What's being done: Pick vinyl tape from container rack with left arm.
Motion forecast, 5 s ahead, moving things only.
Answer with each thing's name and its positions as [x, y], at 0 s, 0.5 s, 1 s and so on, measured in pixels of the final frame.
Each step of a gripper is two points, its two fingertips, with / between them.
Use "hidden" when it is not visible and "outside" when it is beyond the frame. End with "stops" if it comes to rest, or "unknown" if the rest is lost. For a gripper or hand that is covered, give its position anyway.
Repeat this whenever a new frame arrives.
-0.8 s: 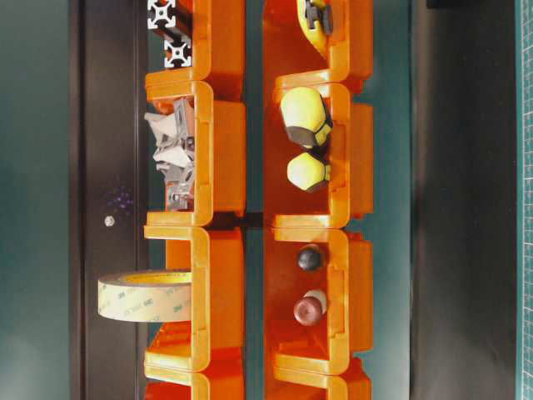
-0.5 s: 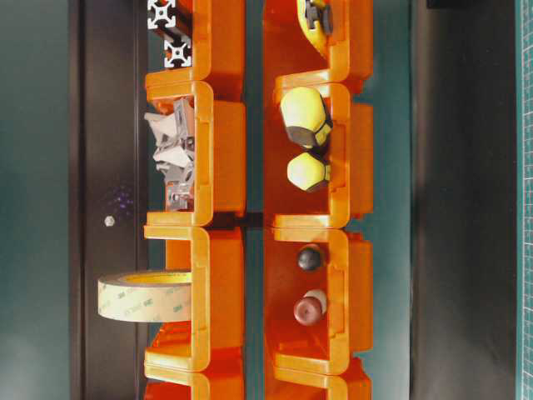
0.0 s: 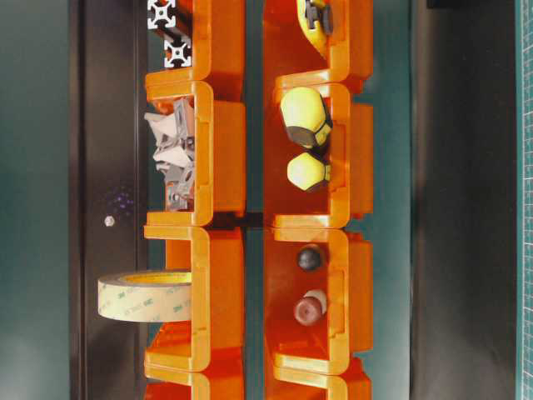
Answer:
red vinyl tape roll: [169, 397] [169, 397] [169, 397] [169, 397] [169, 397] [125, 387] [56, 372] [55, 352] [263, 316] [470, 280] hidden
black robot gripper: outside outside outside outside outside outside outside outside outside [506, 282]/[530, 308] [501, 269]/[531, 323]

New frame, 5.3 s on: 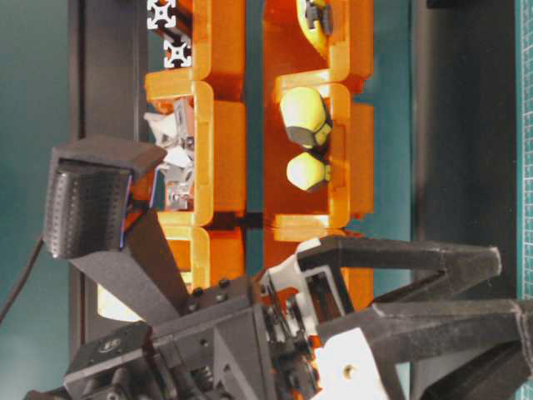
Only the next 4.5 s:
black robot gripper: [498, 262]/[531, 332] [379, 282]/[411, 342] outside outside outside outside outside outside outside outside

